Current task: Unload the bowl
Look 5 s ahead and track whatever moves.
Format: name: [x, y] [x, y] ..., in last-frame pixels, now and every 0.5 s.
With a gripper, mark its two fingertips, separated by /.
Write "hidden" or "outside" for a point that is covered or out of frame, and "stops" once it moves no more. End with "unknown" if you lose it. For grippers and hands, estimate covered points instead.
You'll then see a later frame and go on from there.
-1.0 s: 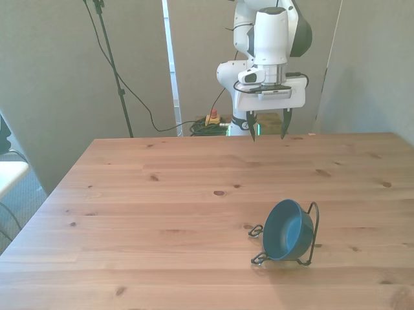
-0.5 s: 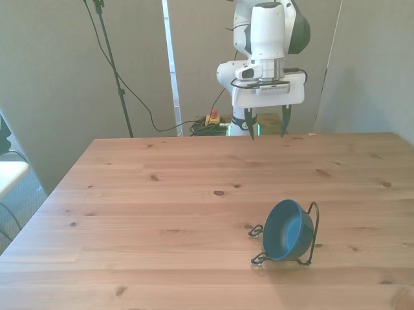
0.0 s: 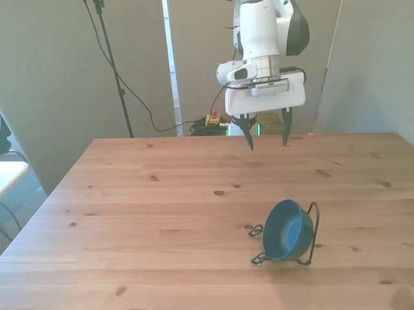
blue bowl: [288, 230] [288, 230] [288, 230] [288, 230] [288, 230] [288, 230] [288, 230] [287, 230] [286, 229] [286, 227] [280, 203]
gripper: [254, 148]/[283, 143] [273, 173]/[306, 165] [275, 184]/[309, 176] [278, 194]/[312, 183] [283, 205]/[314, 185] [283, 214]/[313, 192] [286, 213]/[308, 195] [289, 213]/[299, 204] [297, 205]/[298, 205] [298, 200]/[298, 200] [288, 190]/[288, 190]

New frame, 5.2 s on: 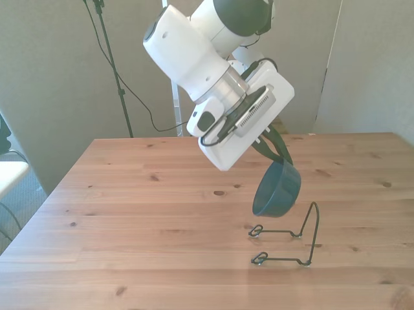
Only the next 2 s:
blue bowl: [277, 189] [271, 172] [265, 160] [256, 167] [254, 168]
gripper: [288, 170]/[288, 170] [292, 138]/[292, 138] [277, 144]/[277, 144] [270, 154]/[270, 154] [269, 160]/[269, 160]

